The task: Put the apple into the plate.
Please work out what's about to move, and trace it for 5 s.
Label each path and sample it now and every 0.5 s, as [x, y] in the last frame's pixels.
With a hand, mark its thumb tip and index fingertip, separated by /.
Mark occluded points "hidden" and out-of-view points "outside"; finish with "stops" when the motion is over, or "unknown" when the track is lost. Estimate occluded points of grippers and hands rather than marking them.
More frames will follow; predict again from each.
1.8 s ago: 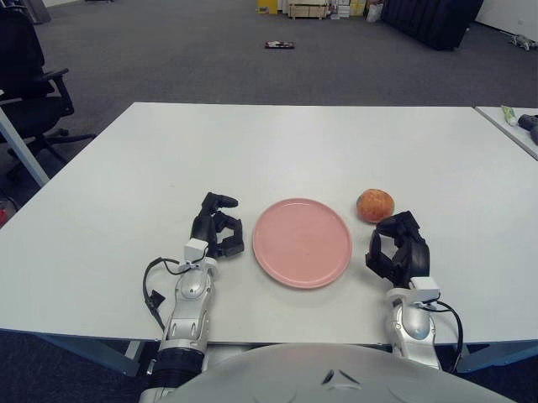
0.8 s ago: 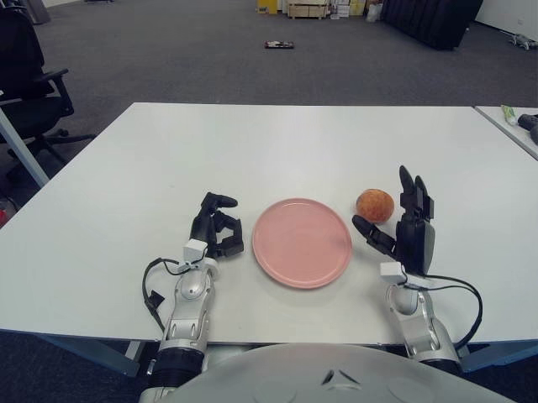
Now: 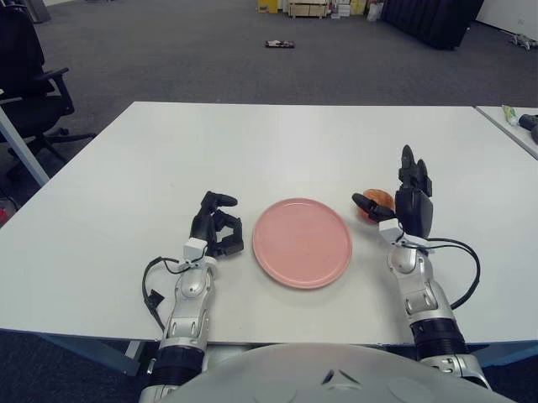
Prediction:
red apple: [375, 206] [377, 198] [379, 192] stops
right robot hand: [353, 196]/[407, 146] [357, 191]/[405, 158] [360, 189]/[401, 168] [356, 191]/[395, 170] [360, 192]/[391, 174] [369, 191]/[389, 179] [375, 190]/[390, 181] [379, 190]/[392, 181] [381, 189]/[392, 180] [369, 186]/[382, 163] [358, 186]/[371, 145]

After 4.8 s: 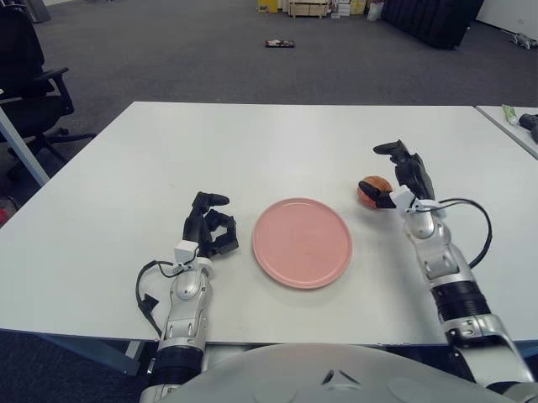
red apple: [375, 192] [375, 192] [375, 189] [373, 186] [371, 184] [369, 183] [369, 183] [368, 184] [369, 183] [373, 178] [372, 165]
right robot hand: [360, 183]/[374, 149] [359, 190]/[372, 147] [360, 198]/[373, 155] [360, 202]/[373, 162] [357, 199]/[371, 163] [356, 198]/[368, 166] [358, 198]/[367, 169] [362, 199]/[365, 170] [365, 199]/[366, 170] [368, 196]/[369, 163] [366, 184]/[367, 149]

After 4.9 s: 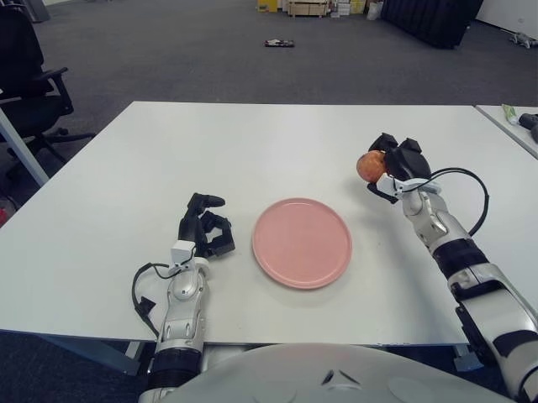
red apple: [373, 166] [367, 158] [341, 167] [310, 199] [293, 229] [288, 246] [285, 249] [286, 242] [288, 242] [288, 238] [289, 236]
right robot hand: [368, 186]/[369, 151] [359, 179]/[360, 139] [335, 191]/[329, 146] [312, 225]/[291, 177] [300, 255]/[273, 212] [298, 267]/[266, 232] [297, 266]/[263, 234] [298, 264]/[268, 227] [299, 266]/[271, 215] [305, 260]/[273, 185] [317, 240]/[309, 156]

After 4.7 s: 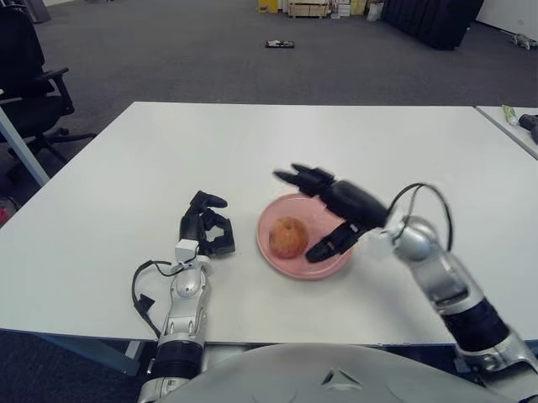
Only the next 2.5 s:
right robot hand: [307, 257]/[274, 173] [324, 228]/[331, 144] [354, 219]/[365, 169] [388, 215]/[392, 207] [380, 225]/[382, 221] [372, 236]/[372, 233]

